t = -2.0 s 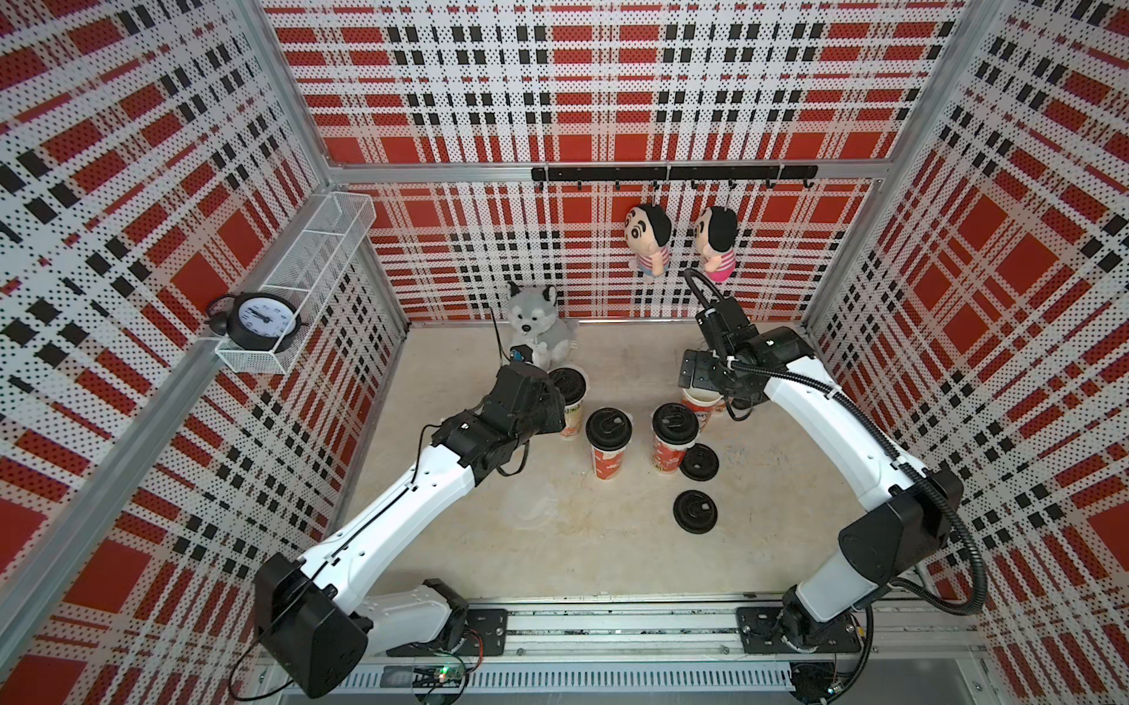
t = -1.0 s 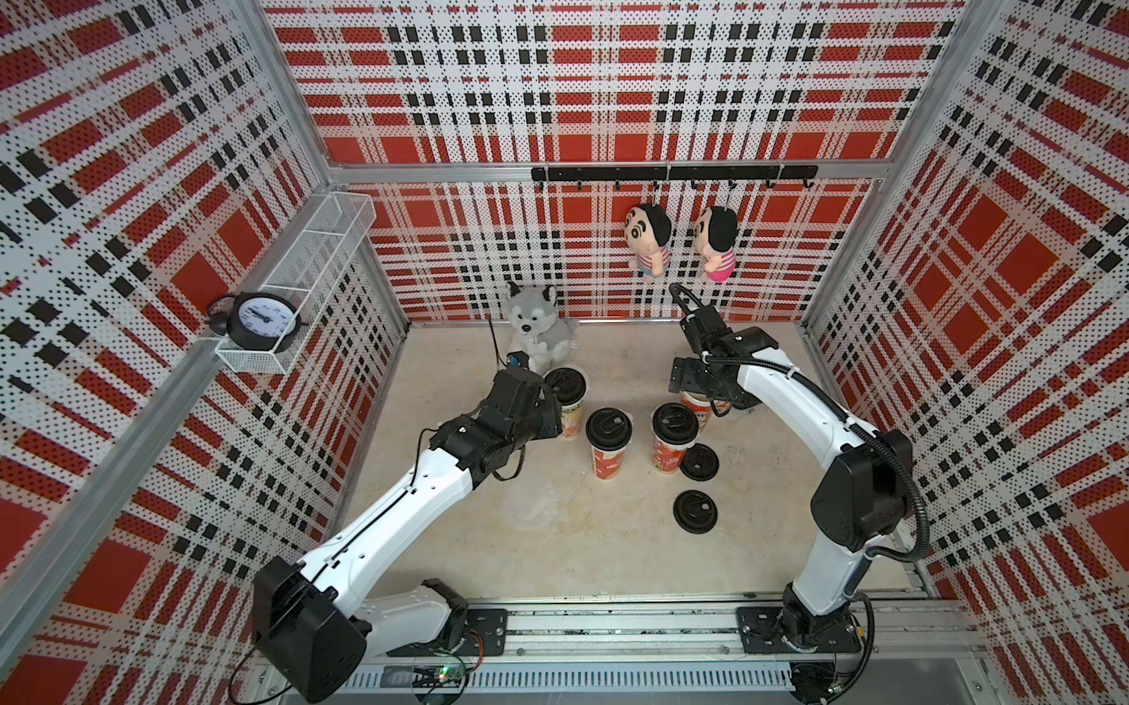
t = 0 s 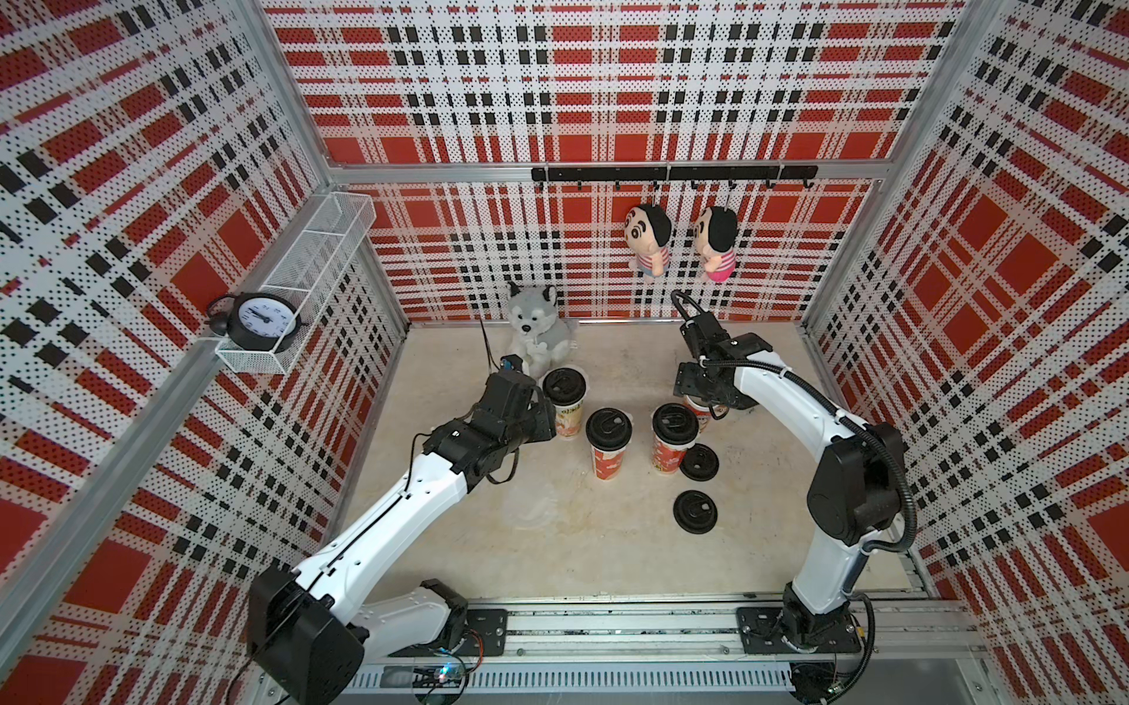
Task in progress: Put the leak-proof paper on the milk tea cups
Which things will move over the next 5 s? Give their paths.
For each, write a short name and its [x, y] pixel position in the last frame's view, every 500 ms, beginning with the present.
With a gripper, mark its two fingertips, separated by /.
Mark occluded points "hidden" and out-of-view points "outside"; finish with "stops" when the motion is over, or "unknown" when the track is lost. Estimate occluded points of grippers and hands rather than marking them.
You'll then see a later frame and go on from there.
red paper milk tea cup: [700, 407] [720, 416] [706, 466] [691, 506] [669, 506] [663, 505] [655, 509] [615, 513] [560, 490] stops
round translucent leak-proof paper: [529, 506] [529, 506] [529, 506] [529, 506] [529, 506] [528, 504] [520, 489] [485, 455] [450, 450] [446, 443] [465, 410]
robot's left gripper: [529, 413]/[554, 410] [525, 415]/[550, 411] [517, 438]/[541, 433] [508, 490]/[528, 484] [495, 516]/[515, 508] [504, 510]/[514, 506] [509, 503]/[509, 503] [470, 452]/[470, 451] [422, 453]/[423, 453] [429, 449]/[430, 448] [441, 421]/[442, 420]
robot's right gripper: [685, 388]/[721, 397] [711, 388]/[748, 399] [722, 438]/[760, 442] [673, 489]/[709, 479] [653, 489]/[686, 475] [646, 492]/[678, 476] [644, 495]/[676, 479] [595, 504]/[626, 485] [532, 481]/[565, 463] [535, 471]/[569, 455] [527, 464]/[573, 444]

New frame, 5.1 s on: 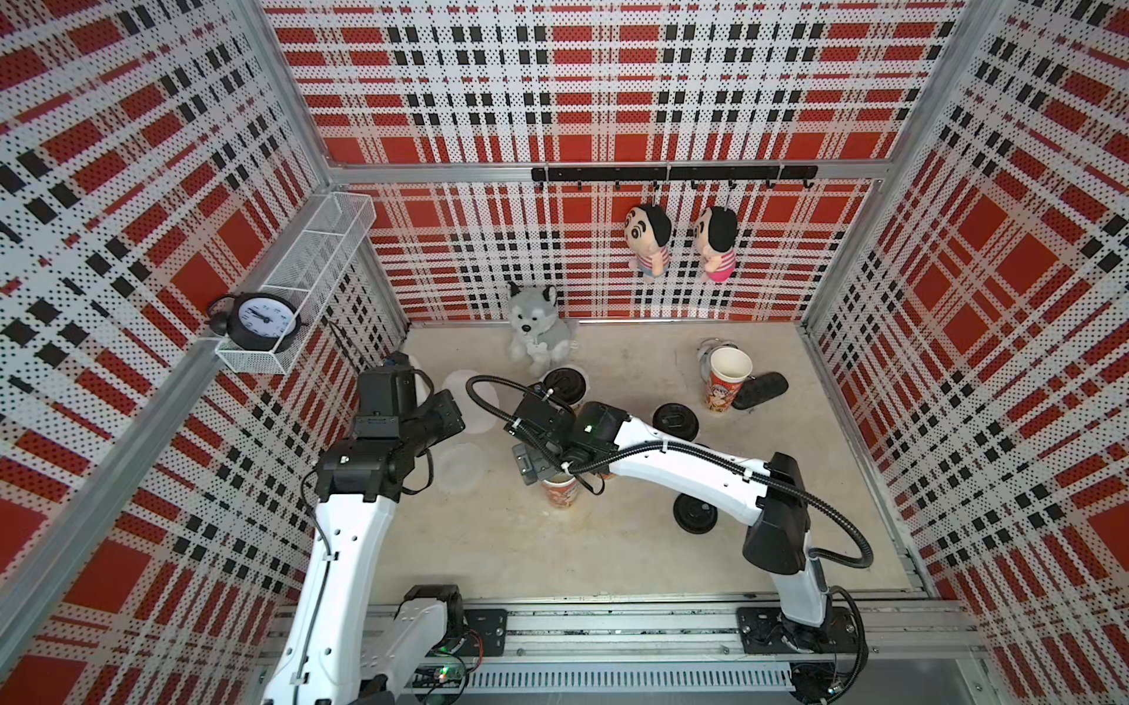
round translucent leak-proof paper: [469, 402] [549, 427] [570, 465] [564, 462] stops
robot's left gripper: [452, 409]/[453, 408] [526, 432]/[527, 432] [549, 466]/[550, 466] [542, 463]/[543, 463] [537, 461]/[538, 460] [534, 462]/[539, 461] [527, 460]/[533, 459] [518, 456]/[525, 454] [525, 452]/[532, 451] [528, 448]/[534, 446] [513, 426]/[527, 422]
robot's right gripper: [528, 458]/[574, 438] [636, 403]/[689, 401] [665, 417]/[719, 418] [664, 418]/[717, 420] [663, 419]/[716, 420] [663, 419]/[716, 420] [661, 419]/[714, 420] [641, 443]/[691, 440] [632, 458]/[681, 452] [638, 454]/[688, 449] [719, 467]/[767, 482]

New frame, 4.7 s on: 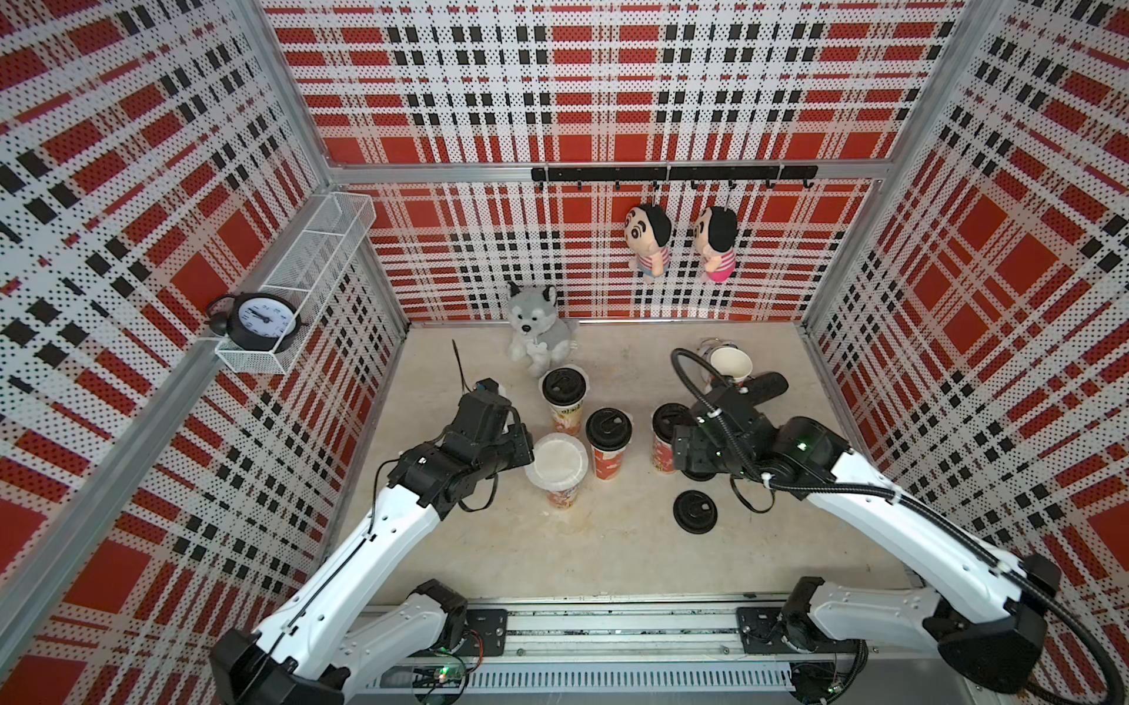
black plastic cup lid: [699, 462] [699, 462] [698, 460] [696, 455] [695, 453] [710, 460] [723, 468] stops
robot's left gripper: [520, 441]/[531, 438] [513, 423]/[527, 419] stops
robot's right gripper: [674, 444]/[724, 447] [717, 482]/[762, 500] [704, 466]/[743, 484] [708, 461]/[746, 479] [703, 454]/[740, 471] [719, 457]/[757, 474] [740, 464]/[780, 484] [715, 459]/[754, 474] stops

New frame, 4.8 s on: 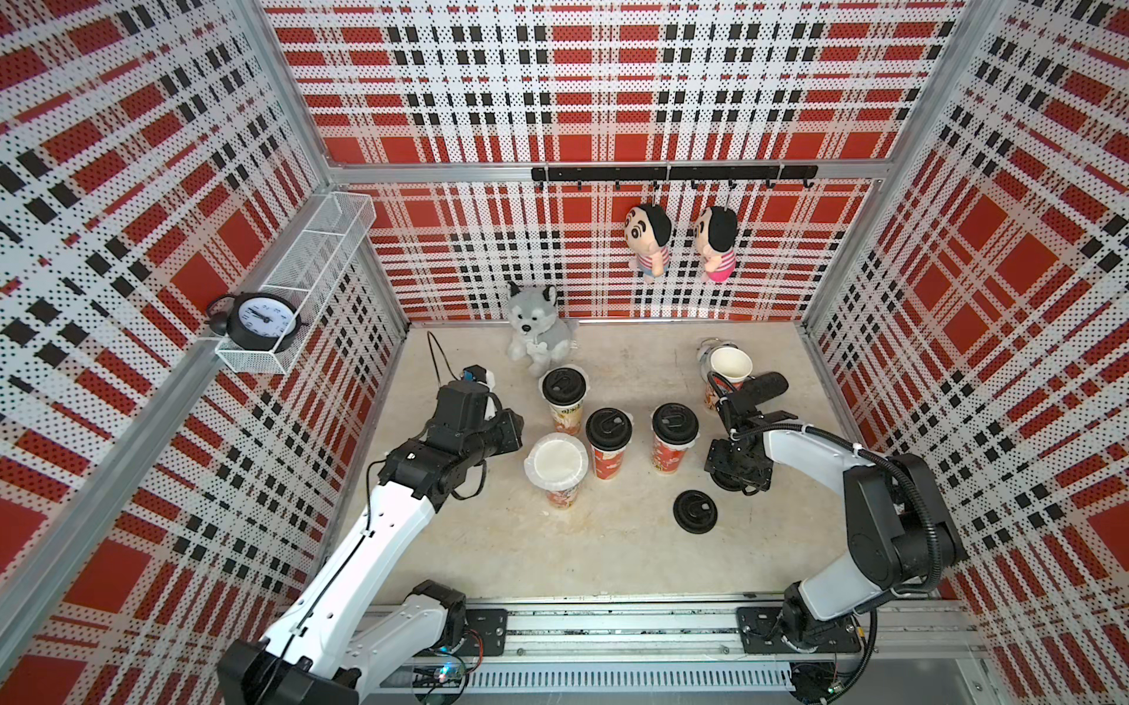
black plastic cup lid: [727, 472] [728, 472] [730, 472] [730, 472] [732, 468] [727, 453] [669, 455] [610, 457] [562, 459] stops
robot's left gripper: [509, 424]/[522, 421] [509, 424]/[522, 421] [509, 424]/[522, 421] [509, 424]/[522, 421] [509, 424]/[522, 421] [507, 423]/[520, 420] [493, 419]/[506, 415] stops
robot's right gripper: [714, 469]/[749, 482] [714, 463]/[751, 477] [714, 463]/[750, 475] [713, 463]/[748, 475] [715, 463]/[745, 474] [729, 429]/[761, 439] [629, 429]/[663, 420] [553, 451]/[582, 432] [548, 467]/[576, 446] stops

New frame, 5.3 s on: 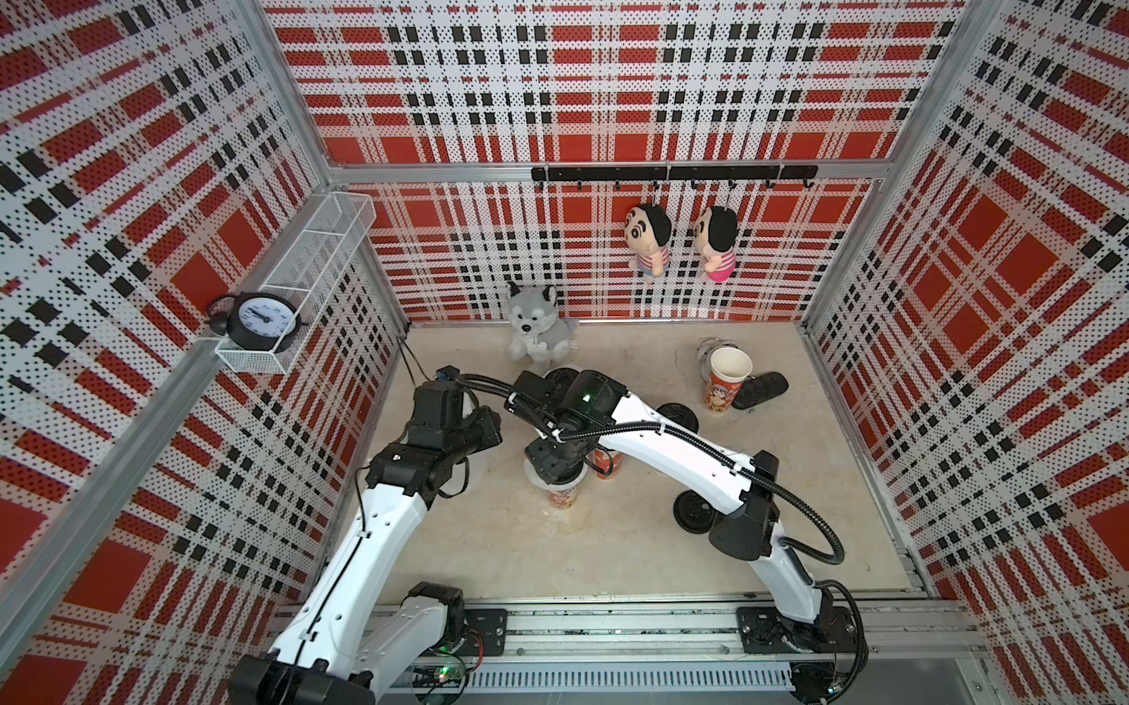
robot's left gripper: [487, 422]/[499, 418] [487, 422]/[499, 418] [488, 422]/[500, 418] [508, 421]/[527, 418] [535, 449]/[555, 449] stops
robot's right gripper: [543, 470]/[571, 448] [541, 472]/[573, 447] [539, 472]/[574, 445] [586, 430]/[629, 413] [632, 431]/[677, 424] [631, 433]/[676, 426] [628, 431]/[672, 424] [609, 443]/[649, 435] [586, 457]/[616, 452] [580, 459]/[607, 455] [579, 461]/[604, 459]

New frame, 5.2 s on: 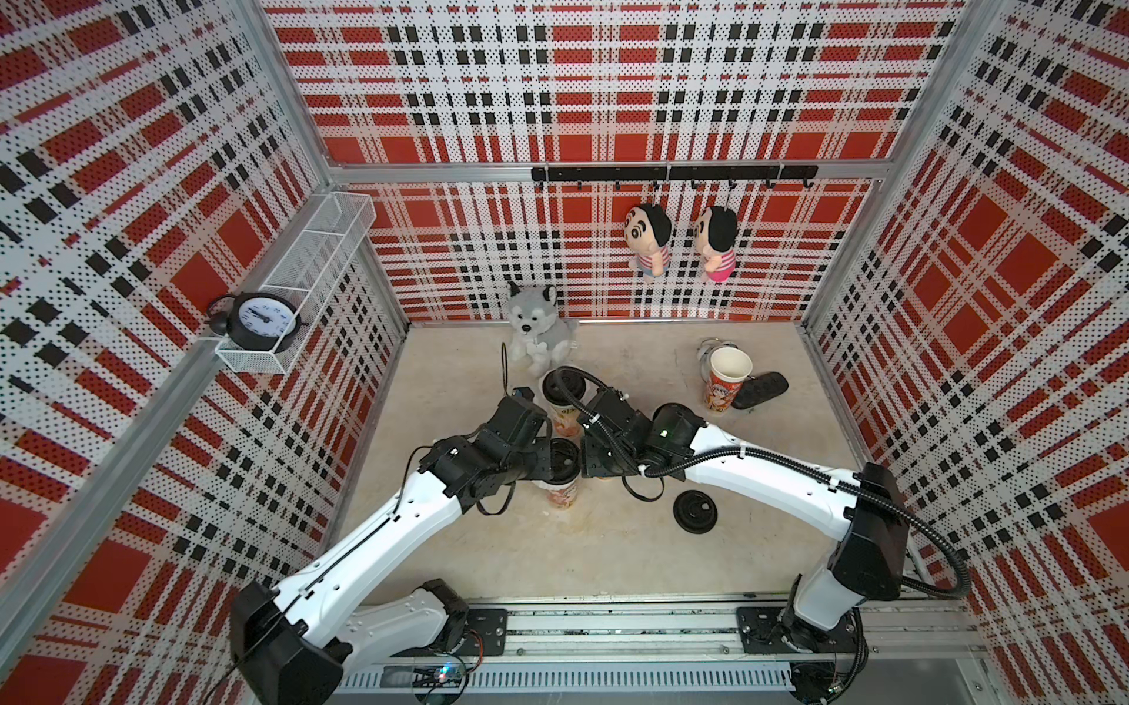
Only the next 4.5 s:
robot's left gripper: [534, 455]/[554, 455] [534, 458]/[553, 458] [534, 460]/[553, 459] [535, 459]/[554, 459] [536, 459]/[555, 459] [537, 459]/[555, 459] [538, 458]/[556, 458] [537, 457]/[556, 457] [534, 455]/[553, 455] [516, 439]/[526, 438]

